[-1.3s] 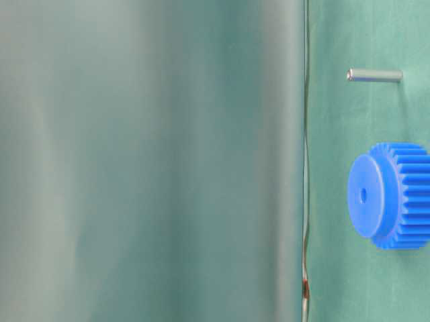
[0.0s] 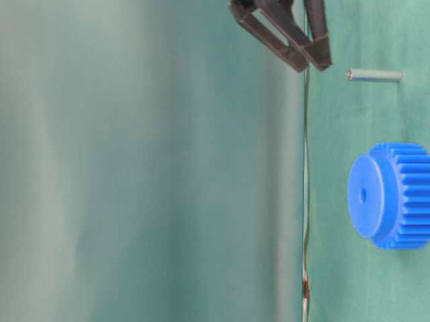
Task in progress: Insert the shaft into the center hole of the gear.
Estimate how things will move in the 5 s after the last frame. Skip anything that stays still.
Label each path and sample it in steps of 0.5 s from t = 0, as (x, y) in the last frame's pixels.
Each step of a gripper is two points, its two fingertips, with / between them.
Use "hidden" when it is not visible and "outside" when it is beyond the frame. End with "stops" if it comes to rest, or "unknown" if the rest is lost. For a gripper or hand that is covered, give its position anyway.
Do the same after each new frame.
metal shaft: (375, 76) (375, 76) (375, 76) (361, 77) (333, 95) (302, 130) (304, 186) (339, 197) (338, 196) (338, 195) (352, 195)
black gripper: (325, 67)/(302, 69) (369, 80)/(342, 76) (363, 80)/(353, 82) (348, 82)/(339, 83) (318, 100)/(311, 101) (286, 134)/(280, 134) (288, 191)/(282, 190) (324, 205)/(318, 203) (323, 205)/(317, 203) (323, 204)/(317, 203) (337, 204)/(331, 202)

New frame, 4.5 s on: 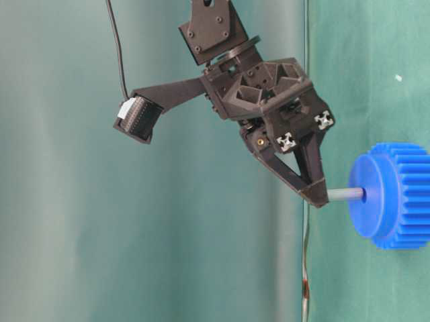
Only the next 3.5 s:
metal shaft: (338, 195) (353, 195) (368, 195) (373, 195) (376, 195) stops
black gripper: (323, 204)/(317, 203) (339, 204)/(333, 202) (354, 203)/(347, 202) (357, 203)/(350, 201) (313, 188)/(306, 187) (259, 171)/(253, 170) (184, 88)/(179, 89) (154, 32)/(149, 32)

